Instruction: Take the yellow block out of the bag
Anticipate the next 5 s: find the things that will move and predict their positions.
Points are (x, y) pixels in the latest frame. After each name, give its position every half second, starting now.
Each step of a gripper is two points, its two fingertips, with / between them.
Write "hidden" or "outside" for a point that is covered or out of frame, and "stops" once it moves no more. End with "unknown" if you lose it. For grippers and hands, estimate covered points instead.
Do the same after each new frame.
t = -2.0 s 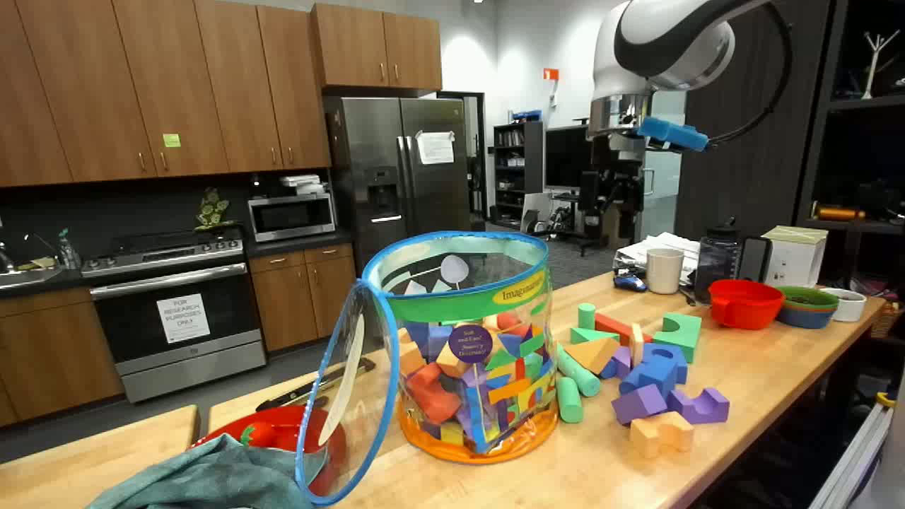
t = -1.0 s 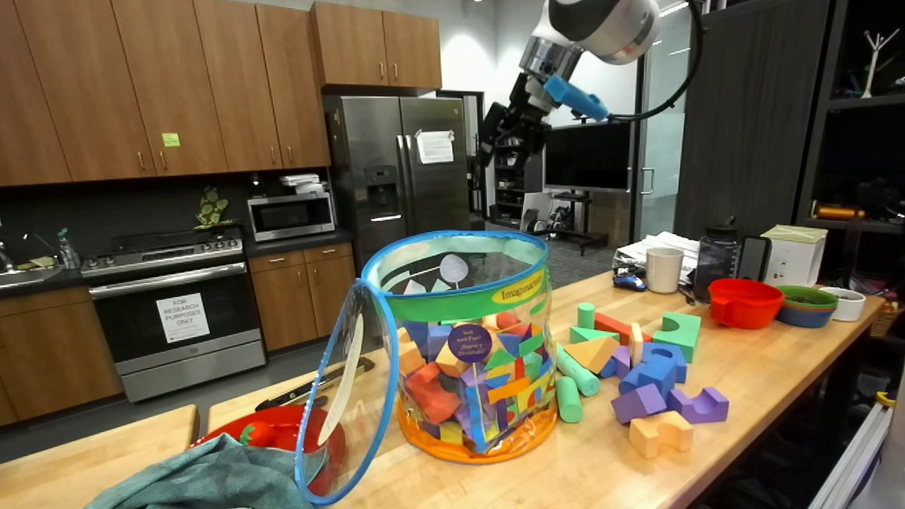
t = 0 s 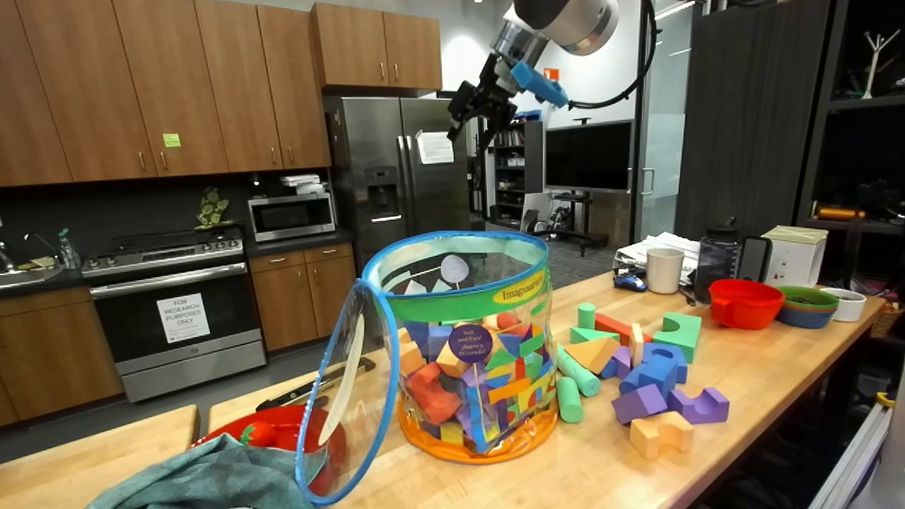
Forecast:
gripper: (480, 149)/(452, 141) (482, 164)/(456, 157) (491, 178)/(465, 170) (502, 234)/(478, 228) (485, 277)/(475, 294) (453, 275)/(452, 299) (437, 294)/(445, 317) (422, 298)/(432, 322) (423, 317)/(435, 342) (448, 332)/(464, 353) (464, 337)/(482, 356)

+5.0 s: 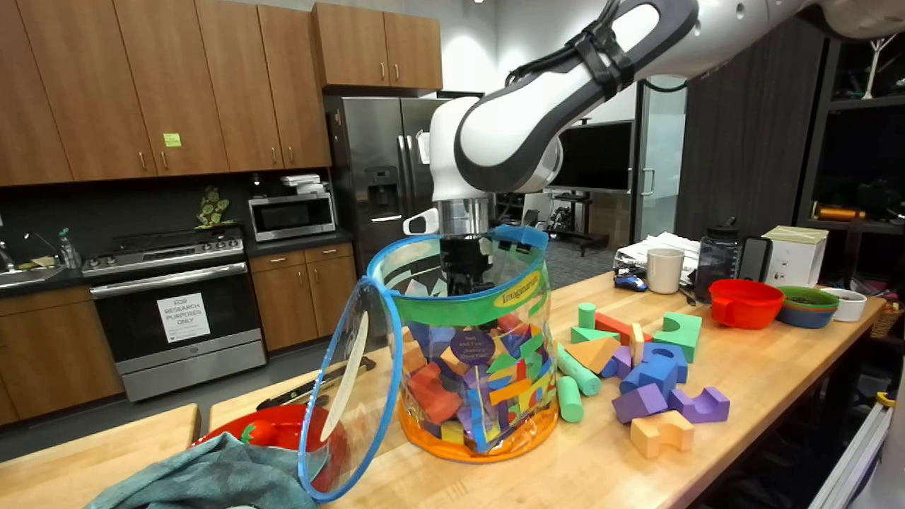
yellow foam block: (458, 361) (457, 365) (458, 364) (463, 349) (467, 334) (469, 283) (484, 236) (501, 203) (532, 191) (578, 193) (609, 260)
gripper: (464, 337)/(482, 356) (455, 343)/(469, 365) (456, 344)/(468, 368) (470, 349)/(480, 366) (471, 340)/(476, 349) (461, 279)/(464, 286) (485, 237)/(488, 239) (493, 204)/(496, 206) (526, 194)/(526, 196) (578, 195)/(577, 198) (608, 259)/(606, 267)

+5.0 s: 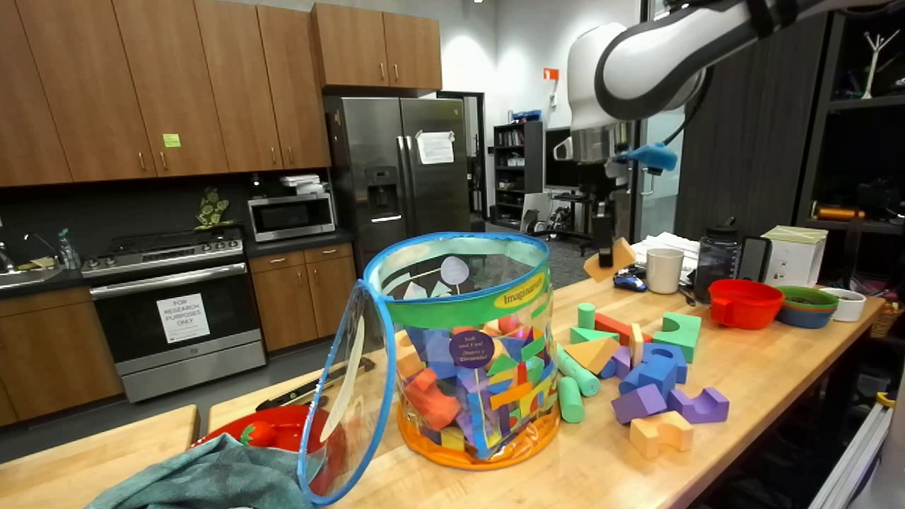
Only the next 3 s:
yellow foam block: (609, 260) (612, 303) (598, 316) (594, 331) (595, 348) (599, 354) (603, 377)
gripper: (608, 259)/(606, 267) (609, 301)/(608, 311) (594, 309)/(593, 321) (585, 319)/(583, 330) (592, 337)/(592, 349) (596, 345)/(596, 357) (595, 346)/(595, 362)

